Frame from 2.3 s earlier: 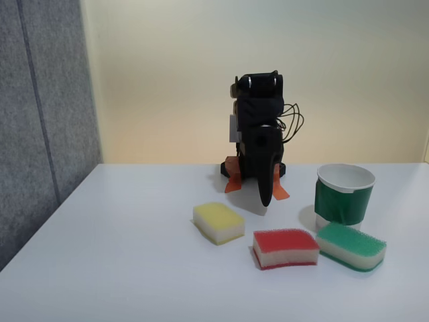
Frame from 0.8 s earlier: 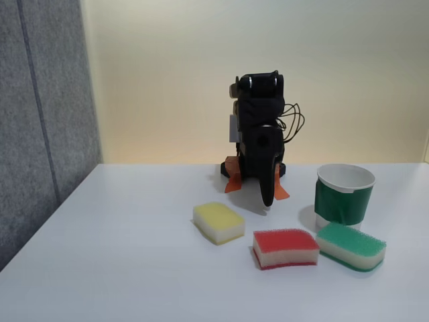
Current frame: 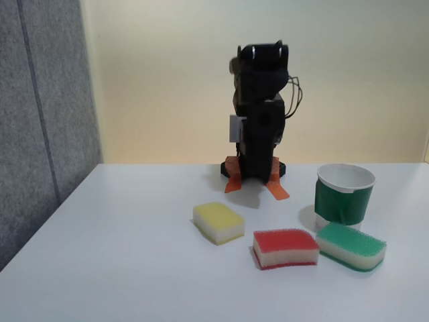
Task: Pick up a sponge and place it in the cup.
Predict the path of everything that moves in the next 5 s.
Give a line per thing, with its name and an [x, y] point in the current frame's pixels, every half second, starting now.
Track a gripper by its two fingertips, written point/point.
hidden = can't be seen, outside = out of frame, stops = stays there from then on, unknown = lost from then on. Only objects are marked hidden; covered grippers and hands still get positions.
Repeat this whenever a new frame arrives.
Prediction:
red and white sponge: [286, 248] [286, 248] [286, 248] [286, 248] [286, 248] [286, 248] [286, 248] [282, 247] [285, 219] [308, 184] [355, 149]
black robot gripper: [265, 183]/[263, 180] [269, 192]/[267, 188] [273, 202]/[271, 196] [282, 214]/[275, 203] [297, 232]/[280, 208] [303, 249]/[279, 214] [305, 267]/[284, 233] [296, 261]/[285, 242] [298, 229]/[289, 216] [322, 193]/[311, 183] [373, 157]/[356, 151]

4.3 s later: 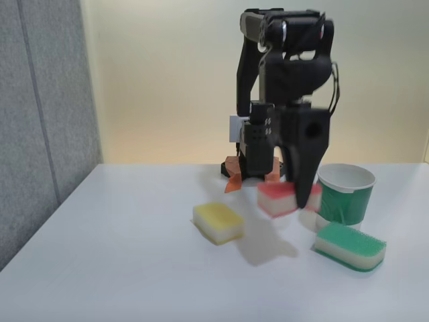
red and white sponge: [289, 198] [336, 163] [360, 144] [348, 150] [340, 154] [338, 181] [343, 192] stops
black robot gripper: [301, 207]/[293, 196] [353, 171]/[338, 164] [378, 152]/[360, 146] [363, 157]/[347, 151] [358, 160]/[333, 151] [363, 159]/[315, 150] [337, 166]/[298, 157] [290, 179]/[281, 171] [281, 195]/[277, 190] [273, 201]/[271, 197] [265, 205]/[264, 201]

